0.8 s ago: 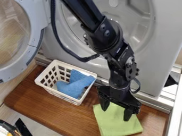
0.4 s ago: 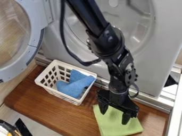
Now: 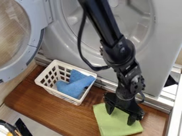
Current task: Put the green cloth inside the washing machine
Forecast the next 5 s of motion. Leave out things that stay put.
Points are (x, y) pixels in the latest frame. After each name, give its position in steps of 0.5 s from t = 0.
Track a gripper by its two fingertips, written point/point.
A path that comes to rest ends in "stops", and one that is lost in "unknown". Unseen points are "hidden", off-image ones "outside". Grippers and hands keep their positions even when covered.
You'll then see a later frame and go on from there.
green cloth: (117, 120) (119, 117) (119, 115) (119, 114) (110, 125) (107, 116) (104, 95) (103, 77) (102, 60) (102, 50) (105, 46)
black robot gripper: (109, 114)/(129, 125) (115, 113)/(132, 122) (119, 112)/(131, 117) (122, 111)/(128, 115) (114, 123)/(120, 127) (109, 108)/(115, 112) (105, 85)/(111, 88) (103, 67)/(108, 70) (101, 50)/(107, 53) (101, 41)/(108, 43) (105, 39)/(112, 41)

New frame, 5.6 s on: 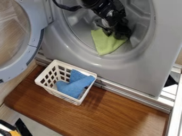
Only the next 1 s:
black robot gripper: (108, 36)/(118, 39) (105, 38)/(121, 43) (105, 36)/(123, 42)

